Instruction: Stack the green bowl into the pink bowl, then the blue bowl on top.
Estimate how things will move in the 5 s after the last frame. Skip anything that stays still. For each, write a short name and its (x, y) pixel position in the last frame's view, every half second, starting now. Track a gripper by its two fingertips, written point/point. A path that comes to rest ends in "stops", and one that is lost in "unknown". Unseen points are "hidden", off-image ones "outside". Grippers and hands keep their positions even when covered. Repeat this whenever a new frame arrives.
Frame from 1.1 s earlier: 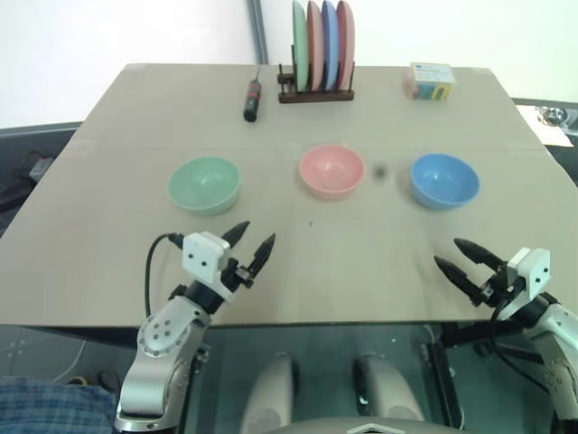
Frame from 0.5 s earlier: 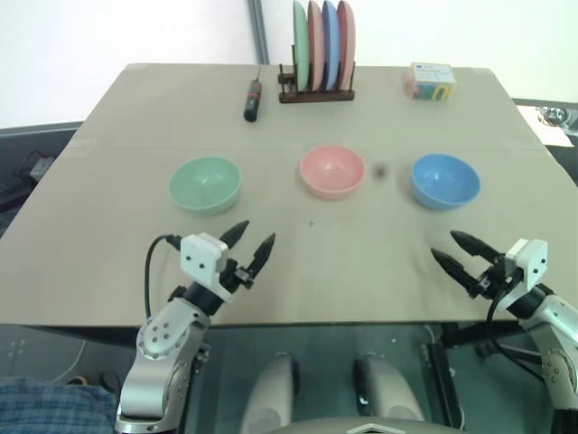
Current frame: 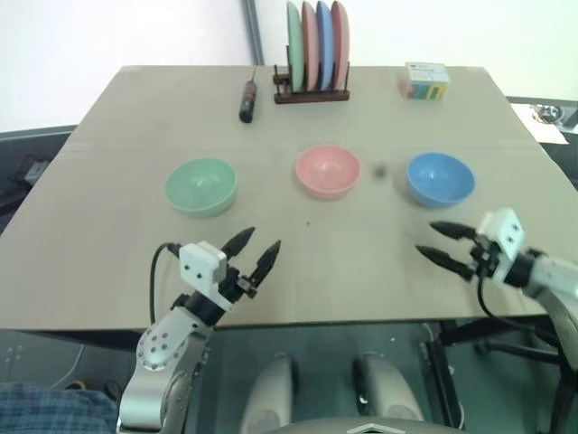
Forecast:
pink bowl: (329, 171) (327, 171) (325, 171) (324, 171) (324, 171) (339, 187) (351, 210) (357, 214) stops
green bowl: (201, 186) (199, 187) (197, 188) (195, 188) (195, 188) (196, 188) (198, 187) (203, 185) (208, 181) (207, 175) (205, 169)
left gripper: (256, 227)/(281, 240) (242, 234)/(275, 247) (223, 243)/(265, 253) (213, 247)/(260, 256) (215, 243)/(262, 254) (221, 241)/(266, 254) (228, 240)/(272, 256) (234, 212)/(273, 230) (232, 184)/(267, 202) (221, 180)/(252, 195) (210, 175)/(238, 189)
right gripper: (429, 224)/(415, 245) (385, 196)/(378, 225) (346, 180)/(344, 215) (322, 172)/(324, 208) (326, 182)/(329, 202) (335, 202)/(339, 221) (344, 223)/(349, 249) (379, 201)/(373, 240) (423, 177)/(401, 217) (445, 173)/(418, 214) (466, 169)/(434, 211)

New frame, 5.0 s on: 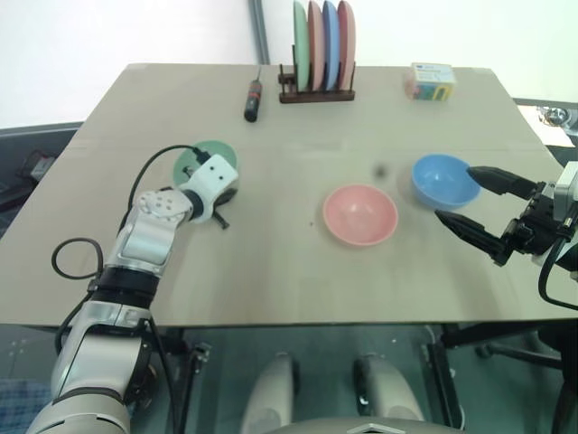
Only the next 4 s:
green bowl: (205, 169) (270, 160) (346, 173) (362, 208) (359, 209) stops
blue bowl: (445, 182) (447, 182) (446, 181) (445, 181) (442, 178) (439, 176) (421, 169) (393, 162) (366, 156)
left gripper: (210, 175)/(238, 189) (273, 174)/(290, 188) (347, 185)/(348, 207) (351, 204)/(344, 231) (301, 198)/(306, 230) (250, 193)/(269, 228) (236, 195)/(256, 234) (235, 190)/(254, 232) (234, 186)/(253, 231)
right gripper: (466, 169)/(434, 211) (459, 173)/(429, 214) (456, 176)/(427, 217) (452, 177)/(425, 216) (441, 178)/(418, 211) (429, 179)/(412, 206) (417, 181)/(402, 202) (398, 178)/(381, 200) (378, 175)/(359, 197)

